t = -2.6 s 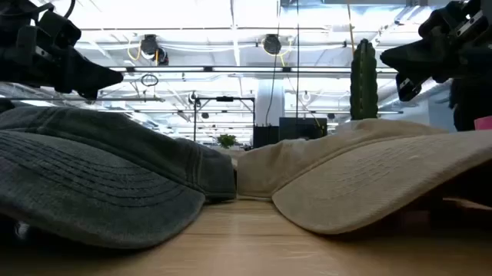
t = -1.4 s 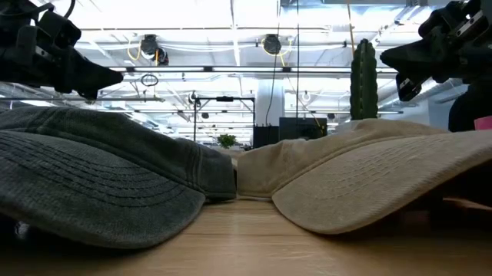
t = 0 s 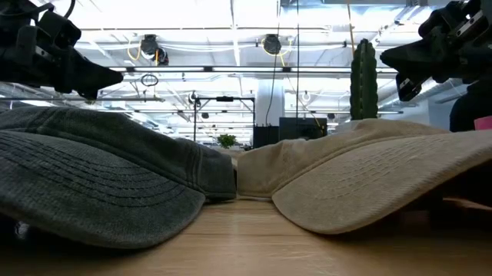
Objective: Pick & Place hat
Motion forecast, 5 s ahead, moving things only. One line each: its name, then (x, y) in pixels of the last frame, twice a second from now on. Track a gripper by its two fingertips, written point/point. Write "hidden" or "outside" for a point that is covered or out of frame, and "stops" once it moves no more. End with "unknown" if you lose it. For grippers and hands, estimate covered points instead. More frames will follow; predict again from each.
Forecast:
robot's left gripper: (125, 78)/(124, 77) (125, 78)/(124, 77) (125, 78)/(124, 77) (125, 78)/(124, 77) (125, 78)/(124, 77) (125, 78)/(124, 77) (125, 78)/(124, 77) (126, 53)/(125, 51) (121, 31)/(119, 29) (130, 4)/(128, 2) (167, 19)/(164, 17)
robot's right gripper: (385, 73)/(385, 73) (385, 73)/(385, 73) (385, 73)/(385, 73) (385, 73)/(385, 73) (384, 64)/(384, 64) (384, 52)/(384, 52) (386, 29)/(386, 30) (373, 38)/(373, 38) (329, 33)/(329, 33) (306, 36)/(303, 44) (319, 3)/(313, 19)

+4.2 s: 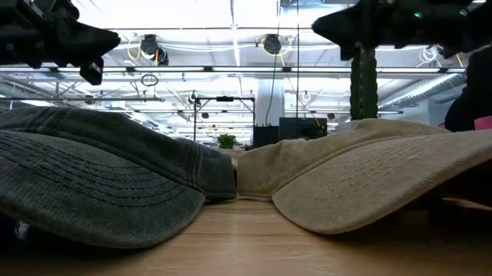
robot's left gripper: (123, 40)/(121, 38) outside (178, 47)/(172, 43) (158, 77)/(134, 72) (92, 136)/(63, 143) (75, 152)/(41, 172) (73, 159)/(43, 181) (72, 158)/(54, 174) (73, 156)/(66, 161) (101, 117)/(96, 121) (110, 84)/(109, 86)
robot's right gripper: (313, 28)/(312, 30) (311, 21)/(305, 35) (322, 8)/(316, 23) (330, 28)/(323, 43) stops

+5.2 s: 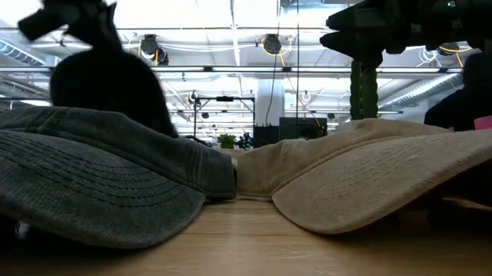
dark baseball cap: (112, 109) (180, 78) (211, 65) (216, 64) (221, 63) (241, 63) (304, 46) (388, 0) hidden hidden hidden
robot's left gripper: (128, 59)/(127, 60) (193, 16)/(192, 17) (216, 7)/(216, 7) (219, 3)/(219, 3) (219, 2)/(219, 2) (218, 0)/(219, 0) outside outside outside outside outside
robot's right gripper: (326, 29)/(322, 44) outside outside (234, 1)/(243, 1) (239, 14)/(243, 14) (256, 7)/(256, 7) outside outside outside outside outside

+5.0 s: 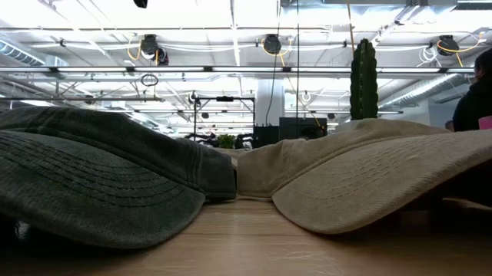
dark baseball cap: hidden hidden hidden hidden (435, 5) (401, 12) hidden hidden hidden hidden hidden
robot's left gripper: outside outside outside outside (217, 21)/(218, 18) outside outside outside outside outside outside

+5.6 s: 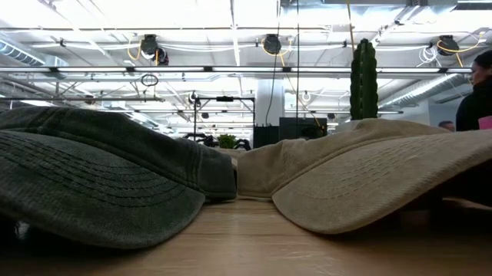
pink cap: (490, 153) (490, 153) (484, 154) (475, 154) stops
robot's right gripper: outside outside outside outside outside outside outside outside (363, 42)/(360, 46) (314, 102)/(314, 102) (288, 128)/(288, 127)

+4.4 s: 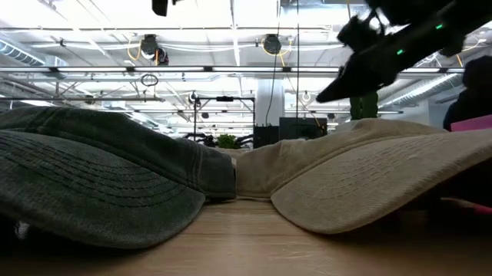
black baseball cap: hidden hidden hidden hidden hidden hidden hidden hidden (320, 124) (391, 73) (430, 48)
robot's left gripper: outside outside (229, 6)/outside (225, 16)/(232, 2) (227, 20)/(233, 5) (228, 21)/(234, 6) (228, 21)/(234, 6) (227, 25)/(233, 11) (227, 22)/(233, 8) (230, 7)/outside outside
robot's right gripper: (321, 99)/(320, 100) (288, 116)/(288, 116) (294, 154)/(295, 153) (293, 156)/(294, 155) (291, 151)/(291, 151) (295, 157)/(296, 156) (293, 155)/(294, 155) (294, 144)/(294, 144) (317, 102)/(317, 102) (386, 43)/(386, 43) (457, 4)/(457, 4)

